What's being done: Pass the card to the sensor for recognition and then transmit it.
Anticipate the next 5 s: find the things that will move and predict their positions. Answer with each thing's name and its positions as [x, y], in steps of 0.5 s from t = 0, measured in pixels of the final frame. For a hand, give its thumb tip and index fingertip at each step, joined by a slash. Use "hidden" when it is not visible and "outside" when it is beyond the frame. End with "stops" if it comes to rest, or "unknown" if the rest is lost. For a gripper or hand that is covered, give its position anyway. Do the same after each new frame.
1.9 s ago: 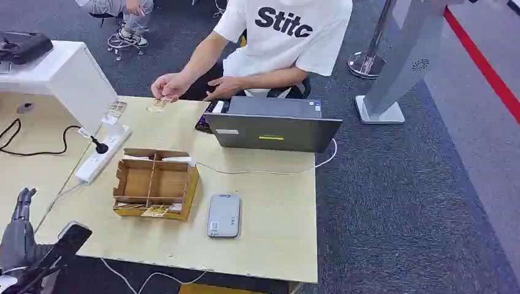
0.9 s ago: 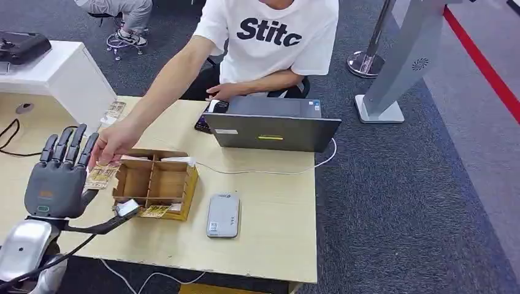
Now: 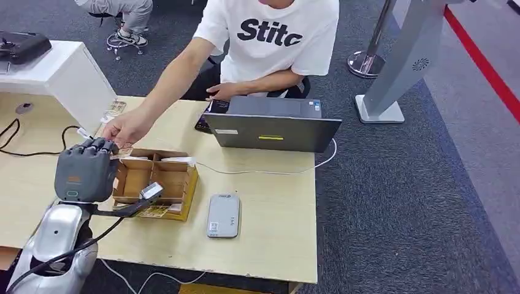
yellow printed card: [118, 154] [174, 163] [201, 195] [219, 213] [212, 196] [194, 172] [152, 159] [132, 149] [165, 119] [207, 83] [206, 84]
robot hand: [117, 159]/[115, 149] [173, 166]/[172, 157] [199, 197]/[200, 186] [215, 217]/[218, 205] [209, 201]/[210, 190] [193, 176]/[193, 166] [152, 163]/[149, 154] [128, 163]/[124, 146] [141, 175]/[137, 140] [160, 189]/[156, 138] [163, 200]/[164, 151]
human hand on the left: [115, 146]/[105, 141] [135, 105]/[128, 103] [150, 110]/[143, 110] [159, 113]/[152, 115] [158, 112]/[152, 115] [171, 130]/[154, 136] [162, 143]/[143, 149] [139, 145]/[128, 148] [162, 119]/[155, 123] [201, 83]/[197, 88] [200, 83]/[197, 88]
human hand on the right: [206, 89]/[206, 100] [208, 89]/[206, 100] [212, 89]/[209, 98] [214, 89]/[211, 97] [213, 88]/[211, 97] [213, 88]/[210, 97] [213, 87]/[210, 97] [212, 88]/[210, 97] [211, 86]/[209, 93] [210, 83]/[208, 88] [208, 83]/[207, 88]

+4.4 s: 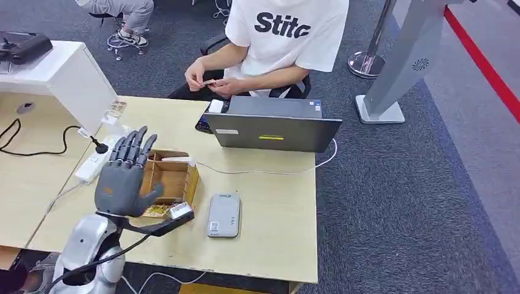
yellow printed card: [155, 211] hidden hidden hidden hidden hidden [157, 211] [158, 212] [160, 208] [144, 158] [128, 149]
robot hand: [159, 187]/[154, 136] [163, 198]/[163, 149] [166, 208]/[171, 162] [170, 219]/[180, 175] [173, 221]/[184, 177] [172, 226]/[184, 183] [166, 226]/[176, 182] [160, 221]/[168, 190] [161, 212]/[162, 201] [143, 162]/[141, 153] [132, 156]/[132, 146]
human hand on the left: [201, 83]/[197, 88] [200, 83]/[197, 88] [200, 83]/[196, 88] [199, 83]/[196, 89] [171, 111]/[154, 123] [170, 136]/[154, 141] [169, 146]/[154, 149] [169, 146]/[154, 149] [169, 146]/[154, 149] [167, 146]/[154, 149] [154, 155]/[128, 137]

